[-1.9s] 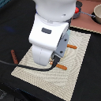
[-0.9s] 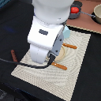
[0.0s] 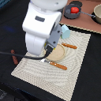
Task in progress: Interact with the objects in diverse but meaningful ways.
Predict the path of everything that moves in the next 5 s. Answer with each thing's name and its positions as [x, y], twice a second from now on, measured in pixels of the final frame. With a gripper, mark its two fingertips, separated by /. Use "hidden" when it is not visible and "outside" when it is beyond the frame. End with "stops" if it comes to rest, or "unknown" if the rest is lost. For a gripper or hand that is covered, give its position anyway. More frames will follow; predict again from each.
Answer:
yellow butter box: [49, 44] [46, 38] [44, 38] [43, 38] [39, 39] [35, 40] [31, 40] [28, 40] [26, 39] stops
gripper: [43, 43]/[46, 37] [40, 37]/[43, 32] [38, 35]/[41, 29] [38, 36]/[41, 31] [36, 41]/[38, 36] [33, 42]/[35, 37] [29, 41]/[31, 37] [24, 40]/[26, 36] [23, 42]/[29, 33] [16, 36]/[28, 29] [11, 37]/[26, 31]

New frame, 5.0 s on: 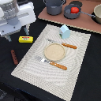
brown toy sausage: [14, 57] [14, 57] [14, 57] [14, 57] [14, 57] [14, 57] [14, 57] [16, 55] [20, 51] [28, 49] [35, 54]
gripper: [11, 37]/[26, 31] [11, 45]/[27, 39] [11, 50]/[26, 44] [6, 54]/[22, 49] [7, 56]/[21, 52] [8, 57]/[20, 54] [12, 56]/[15, 55] [12, 55]/[15, 55] [18, 49]/[21, 49] [25, 47]/[29, 46] [32, 52]/[36, 51]

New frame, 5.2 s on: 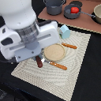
brown toy sausage: [38, 58] [45, 69] [49, 75] [49, 76] stops
gripper: [35, 57]/[39, 55] [41, 67]/[45, 66] [47, 74]/[50, 72] [44, 75]/[51, 73] [41, 76]/[57, 72] [38, 67]/[57, 67] [36, 56]/[55, 56] [36, 49]/[55, 48] [37, 42]/[55, 40] [35, 35]/[51, 33] [32, 30]/[46, 28]

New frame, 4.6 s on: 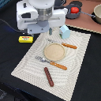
gripper: [34, 34]/[50, 32] [31, 29]/[45, 28] [27, 27]/[40, 25] [22, 28]/[34, 24] [24, 27]/[32, 20] [26, 27]/[31, 19] [27, 31]/[30, 22] [27, 33]/[30, 24] [27, 37]/[30, 27] [27, 39]/[30, 30] [27, 42]/[30, 33]

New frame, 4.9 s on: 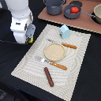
yellow butter box: [26, 39] [26, 40] [26, 40] [26, 41] [29, 40] [36, 34] [45, 30] [53, 31] [57, 40] [56, 45] [56, 48]
gripper: [27, 41]/[30, 32] [27, 43]/[30, 34] [27, 43]/[29, 37] [28, 42]/[29, 38] [31, 40]/[32, 36] [38, 34]/[39, 31] [48, 28]/[49, 24] [57, 31]/[57, 27] [62, 42]/[62, 37] [58, 47]/[59, 42] [58, 51]/[59, 45]

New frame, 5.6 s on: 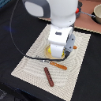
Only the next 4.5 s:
brown toy sausage: [49, 77] [49, 77] [49, 77] [49, 77] [49, 77] [49, 77] [48, 77] [54, 74] [63, 65] [78, 40]
gripper: [61, 54]/[65, 42] [57, 56]/[67, 44] [44, 67]/[57, 56] [41, 73]/[56, 65] [43, 75]/[58, 69] [41, 76]/[56, 71] [44, 76]/[51, 73] [48, 76]/[51, 75] [59, 63]/[62, 62] [74, 38]/[77, 36]

